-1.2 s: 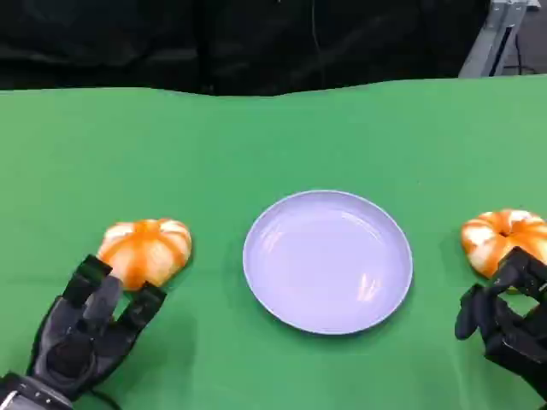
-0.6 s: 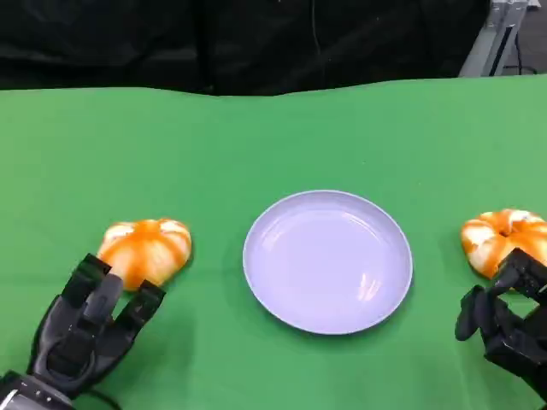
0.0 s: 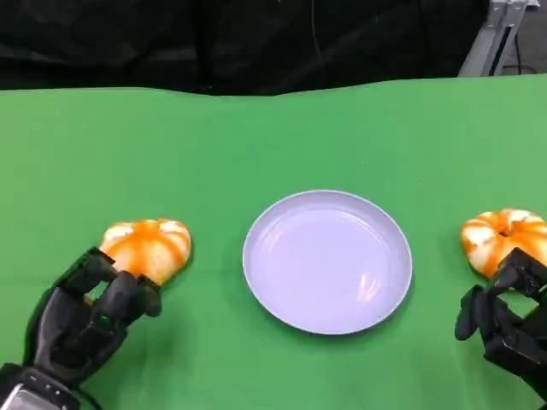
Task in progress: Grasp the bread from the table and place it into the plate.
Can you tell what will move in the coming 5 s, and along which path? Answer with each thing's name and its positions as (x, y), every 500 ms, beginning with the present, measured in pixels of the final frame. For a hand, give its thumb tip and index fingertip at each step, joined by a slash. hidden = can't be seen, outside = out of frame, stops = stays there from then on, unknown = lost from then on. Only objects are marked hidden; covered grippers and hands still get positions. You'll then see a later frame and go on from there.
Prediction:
orange and white bread roll: (144, 254) (144, 254) (144, 254) (144, 254) (145, 253) (146, 253) (151, 250) (168, 234) (207, 209) (270, 209) (317, 240)
left robot hand: (127, 277)/(154, 308) (140, 283)/(159, 247) (151, 290)/(164, 201) (154, 294)/(170, 219) (155, 295)/(166, 226) (157, 290)/(165, 227) (162, 278)/(164, 226) (179, 259)/(177, 211) (217, 238)/(216, 186) (275, 238)/(283, 185) (318, 267)/(333, 218)

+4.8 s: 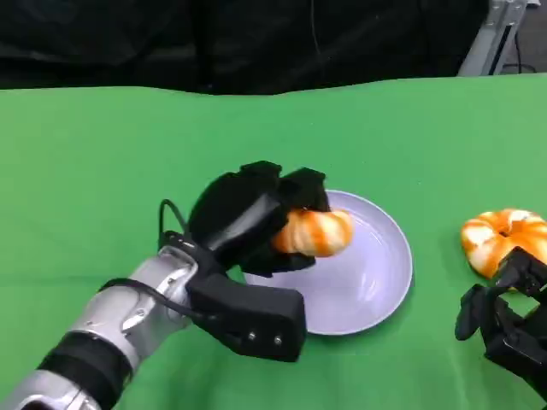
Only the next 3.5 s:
orange and white bread roll: (310, 232) (327, 251) (326, 261) (330, 280) stops
left robot hand: (313, 261)/(326, 209) (327, 278)/(344, 231) (315, 294)/(345, 227) (321, 299)/(344, 210) (256, 279)/(278, 263) (178, 280)/(200, 328) (122, 307)/(154, 350) (116, 303)/(151, 341)

